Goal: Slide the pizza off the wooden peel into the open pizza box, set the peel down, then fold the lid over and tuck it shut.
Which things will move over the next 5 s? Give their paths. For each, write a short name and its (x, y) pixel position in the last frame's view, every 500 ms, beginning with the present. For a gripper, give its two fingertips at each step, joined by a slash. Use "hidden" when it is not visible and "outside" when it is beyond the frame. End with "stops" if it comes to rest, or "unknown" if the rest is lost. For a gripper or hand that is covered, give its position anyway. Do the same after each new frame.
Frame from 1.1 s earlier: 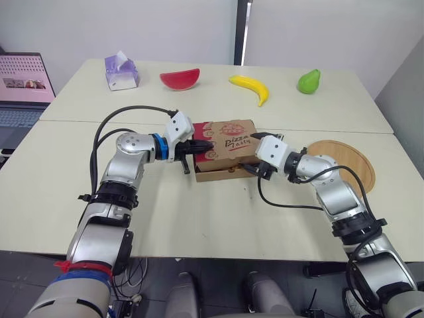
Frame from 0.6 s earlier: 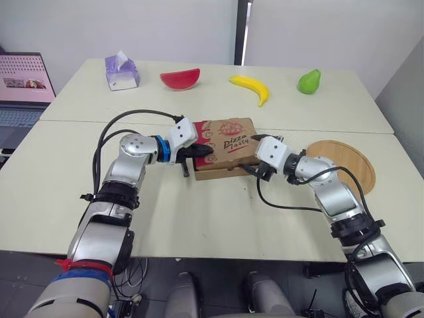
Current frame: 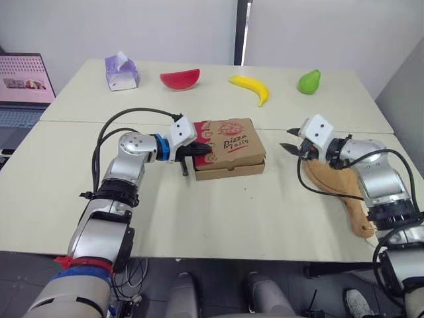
cardboard pizza box: (229, 150) (225, 150) (223, 150) (224, 150) (224, 150) (224, 150) (224, 150) (224, 150) (223, 150) (222, 151) (225, 161)
left gripper: (213, 148)/(211, 150) (213, 148)/(211, 151) (212, 149)/(211, 151) (202, 143)/(201, 145) (187, 131)/(185, 134) (188, 133)/(186, 136) (200, 146)/(199, 149) (203, 142)/(202, 145) (194, 131)/(193, 134) (178, 135)/(177, 138) (191, 160)/(190, 163)
right gripper: (286, 131)/(279, 144) (265, 151)/(265, 154) (253, 146)/(253, 149) (255, 139)/(255, 141) (264, 138)/(264, 140) (261, 143)/(262, 145) (251, 152)/(252, 155) (250, 145)/(250, 148) (257, 136)/(258, 139) (260, 150)/(260, 152) (260, 165)/(260, 168)

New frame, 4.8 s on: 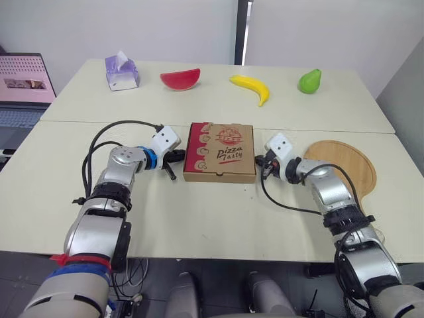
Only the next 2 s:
cardboard pizza box: (220, 153) (233, 172) (237, 183) stops
left gripper: (187, 153)/(186, 156) (197, 170)/(196, 174) (200, 180)/(198, 183) (180, 172)/(183, 178) (127, 151)/(141, 163)
right gripper: (254, 158)/(254, 160) (268, 177)/(268, 180) (274, 187)/(274, 190) (305, 185)/(306, 189) (377, 178)/(381, 183)

